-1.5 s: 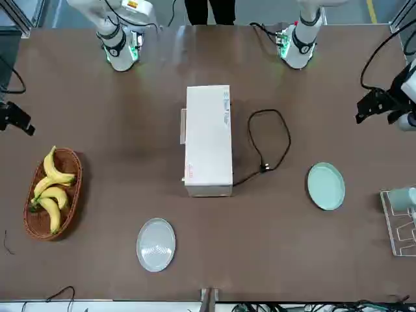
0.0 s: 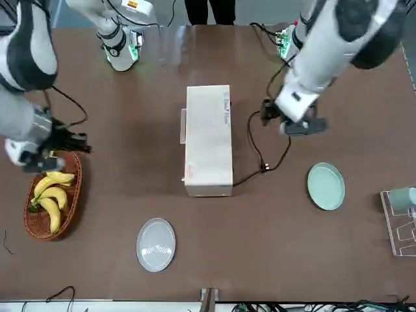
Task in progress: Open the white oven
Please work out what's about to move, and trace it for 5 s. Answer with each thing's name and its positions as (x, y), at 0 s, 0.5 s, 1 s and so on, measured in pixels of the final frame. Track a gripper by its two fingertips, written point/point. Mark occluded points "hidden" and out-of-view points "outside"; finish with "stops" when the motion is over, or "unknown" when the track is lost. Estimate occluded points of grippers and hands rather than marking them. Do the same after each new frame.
white oven door: (186, 135) (186, 135) (186, 135) (186, 135) (186, 135) (185, 135) (185, 135) (182, 136) (172, 144) stops
left gripper: (90, 154)/(91, 148) (135, 140)/(136, 131) (180, 127)/(181, 113) (179, 128)/(179, 116) (183, 126)/(183, 121) (182, 126)/(182, 121) (181, 127)/(181, 121) (176, 129)/(176, 124) (155, 143)/(155, 137) (122, 141)/(123, 135) (89, 140)/(91, 133)
right gripper: (265, 125)/(262, 120) (236, 128)/(234, 123) (208, 131)/(205, 125) (208, 133)/(205, 128) (208, 133)/(205, 128) (208, 133)/(205, 128) (208, 133)/(205, 128) (208, 133)/(205, 128) (208, 133)/(205, 128) (228, 133)/(224, 129) (247, 134)/(243, 130)

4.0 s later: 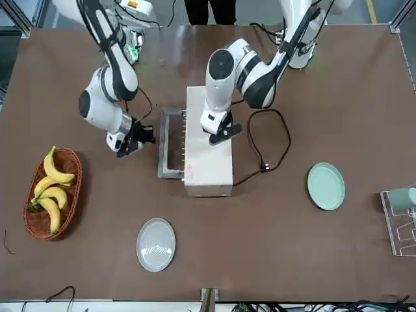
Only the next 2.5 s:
left gripper: (155, 143)/(155, 137) (122, 141)/(123, 135) (89, 140)/(91, 133) (57, 138)/(58, 131) (41, 123)/(44, 117) (46, 128)/(48, 122)
right gripper: (208, 133)/(205, 128) (228, 133)/(224, 129) (247, 134)/(243, 130) (267, 135)/(262, 131) (315, 127)/(312, 122) (344, 110)/(343, 103)

